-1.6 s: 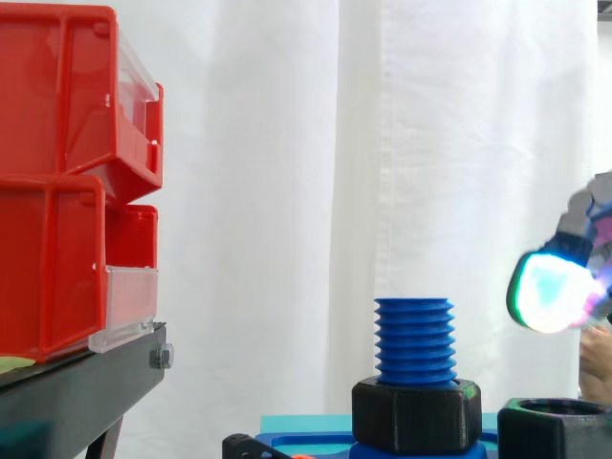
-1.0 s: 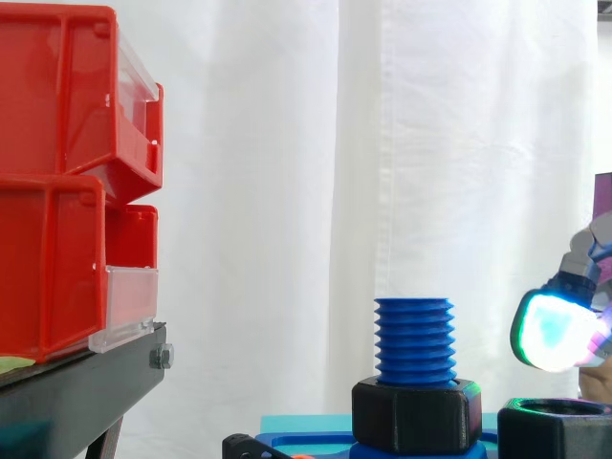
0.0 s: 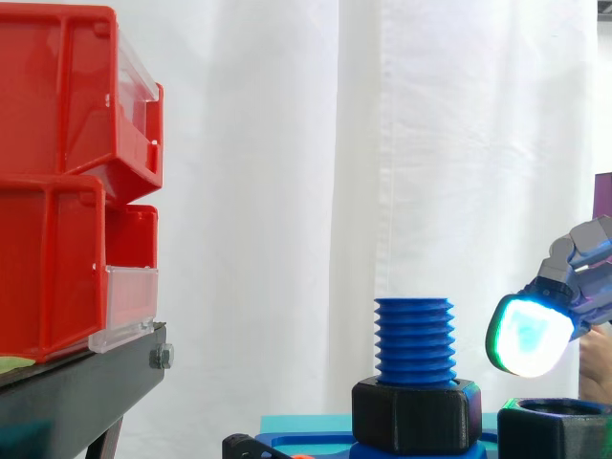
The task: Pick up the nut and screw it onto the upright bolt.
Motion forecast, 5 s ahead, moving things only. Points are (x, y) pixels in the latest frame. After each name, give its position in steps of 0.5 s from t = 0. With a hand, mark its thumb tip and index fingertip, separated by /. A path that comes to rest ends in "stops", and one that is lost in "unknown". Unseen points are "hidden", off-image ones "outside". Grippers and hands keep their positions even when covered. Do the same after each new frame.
black hex nut: (563, 435) (563, 435) (563, 435) (563, 435) (563, 435) (565, 436) (571, 438) (580, 442) (591, 447) (609, 433) (610, 358)
five-fingered robot hand with glowing fingertips: (610, 354)/(516, 360) (610, 360)/(514, 366) (610, 366)/(511, 373) (610, 368)/(507, 376) (610, 384)/(507, 391) (610, 406)/(514, 409) (610, 418)/(527, 421) (610, 428)/(534, 431) (610, 435)/(533, 436) (610, 425)/(556, 428) (610, 351)/(566, 364)

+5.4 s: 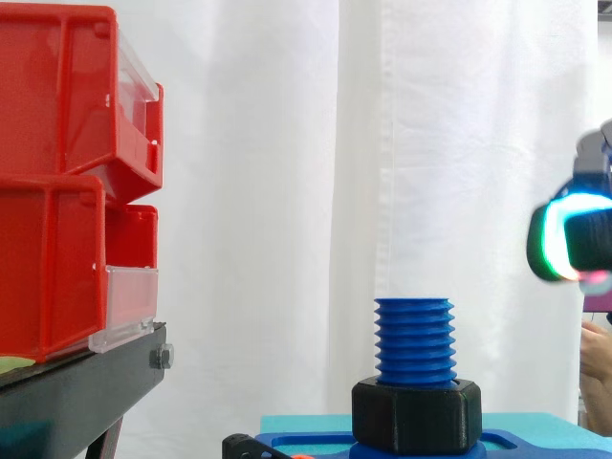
black hex nut: (610, 237) (532, 60) (464, 119) (434, 174) (428, 213) (425, 231) (426, 222) (418, 220) (405, 250) (412, 269) (413, 272)
five-fingered robot hand with glowing fingertips: (610, 228)/(572, 265) (597, 40)/(485, 117) (524, 104)/(428, 162) (492, 165)/(401, 206) (486, 207)/(394, 238) (485, 226)/(388, 253) (489, 219)/(386, 245) (481, 218)/(378, 244) (468, 250)/(372, 270) (476, 276)/(378, 295) (477, 279)/(379, 296)

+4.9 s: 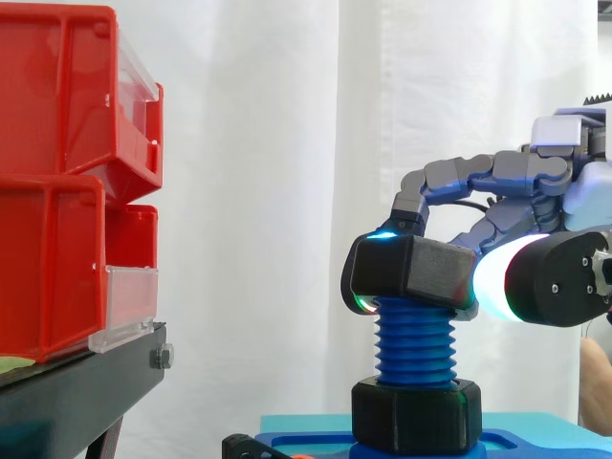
black hex nut: (413, 272) (410, 272) (410, 277) (409, 283) (409, 286) (409, 286) (409, 286) (409, 286) (409, 286) (412, 287) (416, 289)
five-fingered robot hand with glowing fingertips: (477, 280)/(379, 296) (475, 275)/(378, 293) (473, 265)/(379, 292) (471, 255)/(381, 292) (464, 199)/(375, 281) (455, 148)/(342, 254) (452, 112)/(320, 237) (458, 101)/(314, 236) (463, 90)/(307, 235) (466, 102)/(317, 243) (469, 120)/(330, 253)

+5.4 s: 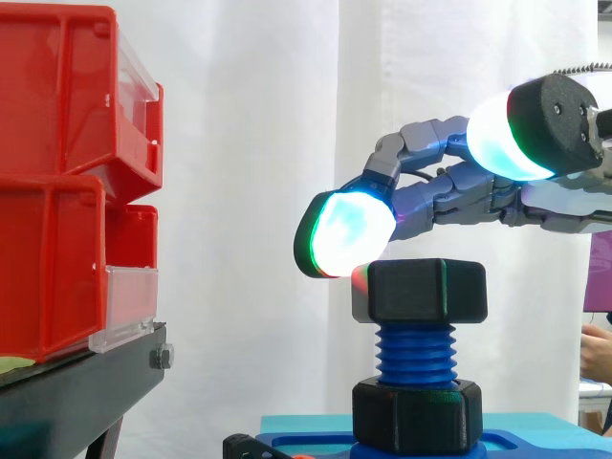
black hex nut: (419, 291) (420, 295) (415, 299) (414, 300) (414, 300) (414, 300) (414, 300) (415, 300) (415, 304) (413, 314) (413, 317)
five-fingered robot hand with glowing fingertips: (471, 134)/(340, 261) (471, 140)/(355, 266) (489, 202)/(428, 319) (488, 171)/(439, 299) (478, 98)/(378, 226) (471, 99)/(341, 229) (466, 118)/(313, 254) (465, 147)/(309, 277) (465, 172)/(338, 294) (462, 182)/(388, 303) (456, 151)/(365, 266)

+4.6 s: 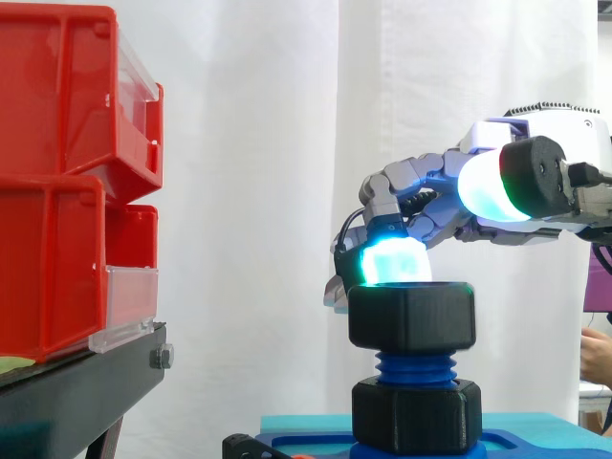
five-fingered robot hand with glowing fingertips: (462, 185)/(398, 305) (455, 142)/(357, 257) (448, 126)/(318, 239) (449, 150)/(306, 270) (454, 170)/(334, 295) (451, 181)/(368, 302) (449, 192)/(402, 309) (444, 169)/(399, 285) (440, 127)/(342, 235) (449, 138)/(305, 241) (465, 182)/(309, 288)

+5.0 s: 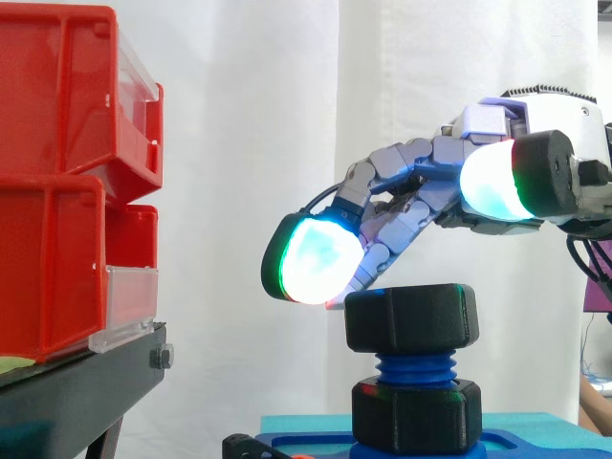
five-fingered robot hand with glowing fingertips: (465, 182)/(309, 288) (467, 193)/(346, 305) (469, 204)/(400, 312) (462, 158)/(377, 265) (459, 117)/(347, 221) (460, 130)/(314, 234) (466, 169)/(313, 276) (473, 189)/(340, 296) (475, 200)/(374, 302) (477, 212)/(407, 309) (470, 161)/(378, 260)

